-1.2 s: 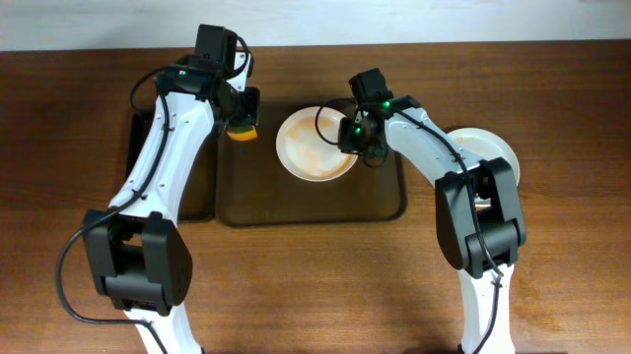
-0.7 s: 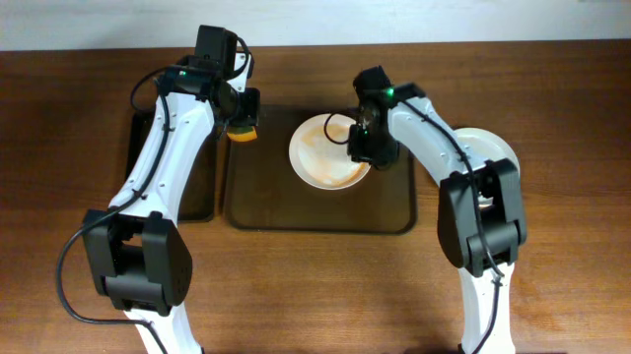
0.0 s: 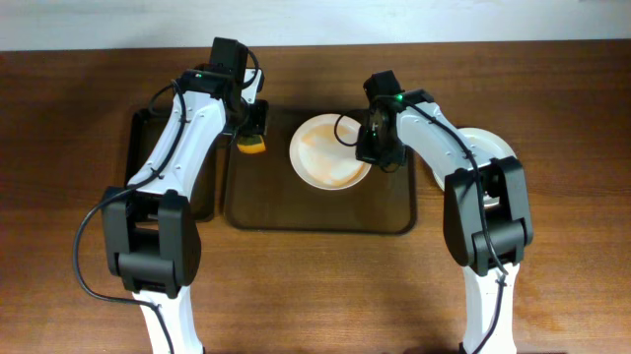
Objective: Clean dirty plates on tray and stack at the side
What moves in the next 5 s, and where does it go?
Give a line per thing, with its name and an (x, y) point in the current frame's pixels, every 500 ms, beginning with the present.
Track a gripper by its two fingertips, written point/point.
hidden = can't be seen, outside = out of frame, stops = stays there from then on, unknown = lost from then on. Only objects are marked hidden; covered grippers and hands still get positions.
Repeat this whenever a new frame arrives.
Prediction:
white stained plate: (330, 151) (373, 133) (381, 139) (410, 138) (466, 158) (474, 163) stops
yellow and green sponge: (250, 141) (250, 140) (250, 140) (250, 139) (251, 138) (199, 142) (176, 155) stops
robot's left gripper: (256, 128)/(256, 128) (256, 127)/(256, 127) (256, 126)/(256, 126) (256, 125)/(256, 125) (257, 124)/(257, 124) (218, 139)/(218, 139) (177, 150)/(198, 148) (158, 122)/(194, 118) (173, 111)/(207, 109) (173, 110)/(209, 109) (151, 88)/(202, 83)
robot's right gripper: (371, 161)/(371, 161) (434, 128)/(435, 128) (414, 121)/(414, 121) (443, 133)/(443, 133) (523, 157)/(523, 157) (465, 140)/(478, 146) (407, 135)/(433, 139) (411, 185)/(426, 187) (412, 193)/(412, 193) (410, 187)/(424, 189) (449, 126)/(507, 128)

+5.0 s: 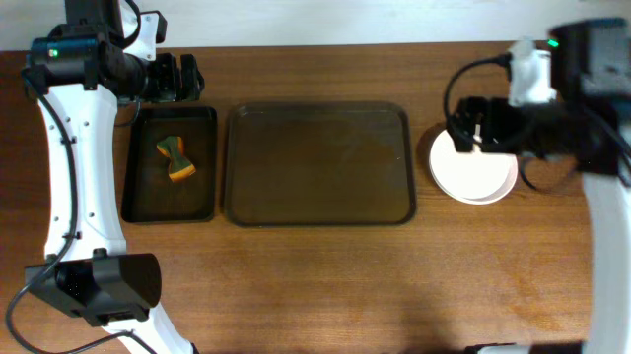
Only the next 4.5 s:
robot's left gripper: (151, 88)/(202, 83) (151, 88)/(202, 83) (151, 89)/(203, 83) (152, 89)/(203, 83) (152, 89)/(203, 83) (127, 62)/(186, 59) (167, 200)/(220, 205) (173, 223)/(226, 233) (168, 220)/(223, 230) (168, 220)/(223, 230)
robot's right gripper: (449, 126)/(507, 128) (475, 150)/(543, 133) (467, 196)/(534, 177) (440, 215)/(496, 203) (442, 221)/(494, 214) stops

